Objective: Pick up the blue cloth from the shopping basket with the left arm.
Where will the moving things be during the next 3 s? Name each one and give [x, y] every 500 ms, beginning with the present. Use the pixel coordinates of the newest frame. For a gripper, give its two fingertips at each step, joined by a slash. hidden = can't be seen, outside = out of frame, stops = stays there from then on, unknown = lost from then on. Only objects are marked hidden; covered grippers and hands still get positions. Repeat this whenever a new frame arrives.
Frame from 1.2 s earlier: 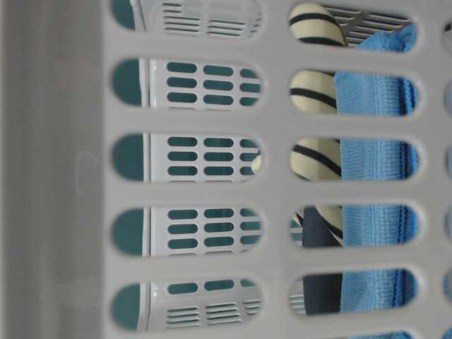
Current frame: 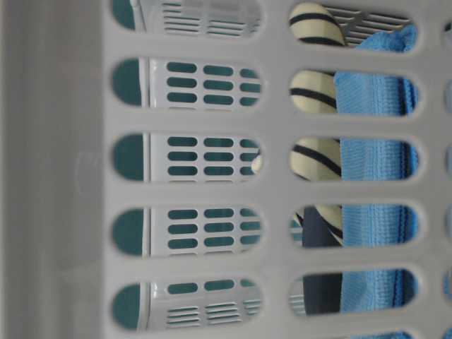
blue cloth: [393, 188] [393, 188] [393, 188] [382, 186] [333, 177] hidden hidden
black robot gripper: outside [242, 183]/[239, 210] [412, 185]/[417, 209] [409, 180]/[409, 203] [344, 176]/[342, 197] outside outside

